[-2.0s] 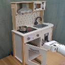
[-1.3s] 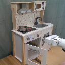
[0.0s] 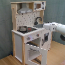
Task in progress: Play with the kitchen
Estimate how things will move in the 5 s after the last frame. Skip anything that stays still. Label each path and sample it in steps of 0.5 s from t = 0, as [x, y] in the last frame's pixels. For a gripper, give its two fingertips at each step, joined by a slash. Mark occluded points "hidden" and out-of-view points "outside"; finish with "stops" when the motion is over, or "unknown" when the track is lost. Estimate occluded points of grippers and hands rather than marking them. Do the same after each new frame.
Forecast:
gripper: [43, 24]/[48, 23] [43, 23]/[47, 22] [43, 21]/[47, 20] [43, 18]/[47, 17] [43, 15]/[47, 14] [42, 13]/[47, 12] [42, 12]/[46, 11] [40, 10]/[44, 9] [39, 9]/[43, 9] [38, 9]/[42, 9] [37, 8]/[41, 8]

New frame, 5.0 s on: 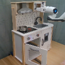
white toy microwave door: [39, 6] [39, 6] [39, 6] [39, 6] [39, 6] [40, 6] [40, 6] [41, 6] [42, 6] [42, 6] [43, 6]
gripper: [37, 8]/[41, 8] [35, 9]/[39, 8] [34, 8]/[37, 8] [33, 8]/[35, 8] [34, 8]/[34, 8] [36, 8]/[36, 8] [37, 8]/[37, 8] [38, 8]/[38, 8] [40, 8]/[40, 8] [41, 8]/[41, 8] [40, 8]/[43, 8]

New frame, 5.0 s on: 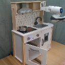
gripper: [40, 8]/[43, 8] [40, 7]/[43, 7] [43, 2]/[46, 2] [42, 0]/[45, 0] outside outside outside outside outside outside/[39, 0] outside/[39, 1]

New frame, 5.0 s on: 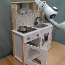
gripper: outside/[39, 1] outside/[39, 2] [35, 0]/[38, 4] [35, 1]/[37, 5] [35, 1]/[37, 6] [35, 1]/[37, 6] [35, 1]/[36, 6] [35, 1]/[36, 7] [34, 2]/[34, 7] [34, 1]/[34, 7] [34, 2]/[34, 7]

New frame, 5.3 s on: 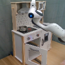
white toy microwave door: [42, 6] [42, 6] [42, 6] [42, 6] [42, 6] [43, 6] [44, 6] [45, 6] [46, 6] [47, 6] [48, 6]
gripper: [34, 5]/[34, 5] [34, 6]/[34, 6] [36, 6]/[36, 6] [39, 7]/[39, 7] [42, 6]/[42, 6] [44, 7]/[44, 7] [45, 8]/[45, 8] [46, 8]/[46, 8] [47, 8]/[47, 8] [47, 8]/[47, 8] [48, 8]/[48, 8]

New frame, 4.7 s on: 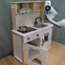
white toy microwave door: [47, 6] [48, 6] [48, 6] stops
gripper: [48, 8]/[48, 8] [49, 8]/[49, 8] [49, 8]/[49, 8] [49, 6]/[48, 9] [49, 4]/[48, 10] [45, 4]/[44, 10] [42, 2]/[42, 9] [40, 2]/[40, 8] [37, 2]/[39, 9] [37, 4]/[40, 10] [38, 8]/[41, 13]

